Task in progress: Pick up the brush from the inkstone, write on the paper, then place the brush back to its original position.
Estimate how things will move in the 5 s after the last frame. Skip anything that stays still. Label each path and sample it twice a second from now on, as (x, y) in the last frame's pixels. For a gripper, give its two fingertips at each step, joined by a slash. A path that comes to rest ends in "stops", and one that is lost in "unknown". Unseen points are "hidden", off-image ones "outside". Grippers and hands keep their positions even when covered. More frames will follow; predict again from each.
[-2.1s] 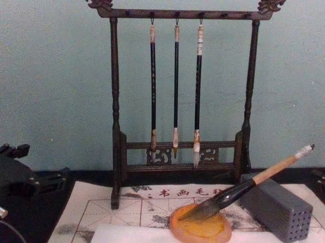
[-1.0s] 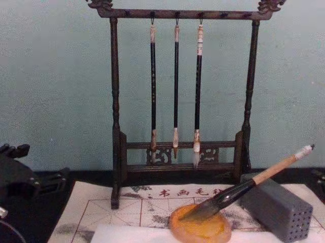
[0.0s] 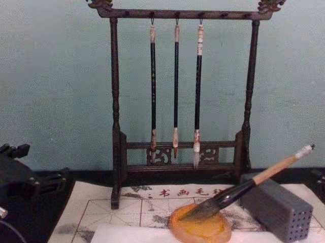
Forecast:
right gripper: (320, 186)/(313, 173) (318, 183)/(313, 172) (309, 166)/(316, 174) (300, 157)/(315, 176) (291, 151)/(311, 176) (277, 147)/(302, 175) (270, 144)/(295, 173) (268, 144)/(293, 173) (267, 145)/(292, 173) (269, 147)/(291, 175) (271, 150)/(289, 171)

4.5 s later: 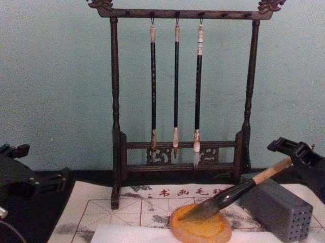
large calligraphy brush with wooden handle: (246, 185) (246, 184) (246, 184) (247, 182) (250, 175) (249, 166) (250, 163) (251, 158) (252, 153) (255, 148) (259, 143)
right gripper: (269, 147)/(291, 175) (271, 150)/(289, 171) (274, 153)/(286, 167) (276, 153)/(284, 161) (277, 142)/(286, 151) (275, 131)/(284, 141) (272, 127)/(281, 136) (271, 121)/(281, 130) (269, 116)/(279, 124) (274, 110)/(283, 118) (278, 103)/(287, 112)

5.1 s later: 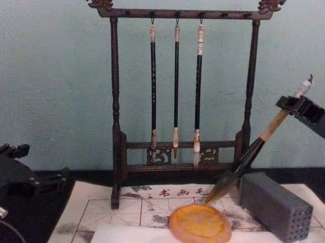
large calligraphy brush with wooden handle: (259, 142) (280, 153) (300, 165) (315, 171) (320, 167) (324, 165) (324, 165) (324, 168) (324, 172) (324, 176) (324, 177)

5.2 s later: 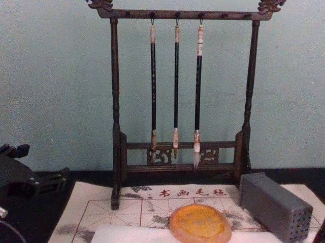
large calligraphy brush with wooden handle: (324, 177) (324, 180) (324, 181) (317, 177) (313, 158) (306, 127) (284, 131) (268, 148) (259, 161) (253, 168) (246, 172)
right gripper: outside outside outside outside outside outside (307, 86)/(318, 97) (295, 109)/(305, 120) (287, 126)/(296, 137) (281, 135)/(289, 146) (274, 140)/(283, 151)

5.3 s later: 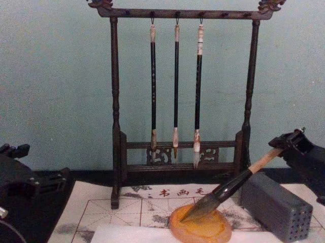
large calligraphy brush with wooden handle: (244, 176) (243, 179) (243, 181) (243, 183) stops
right gripper: (271, 144)/(279, 154) (270, 146)/(278, 156) (267, 141)/(281, 160) (265, 137)/(284, 163) (263, 133)/(286, 166) (265, 134)/(285, 167) (266, 139)/(291, 166) (268, 147)/(299, 164) (269, 154)/(306, 162) (261, 182)/(301, 168) (261, 200)/(300, 173)

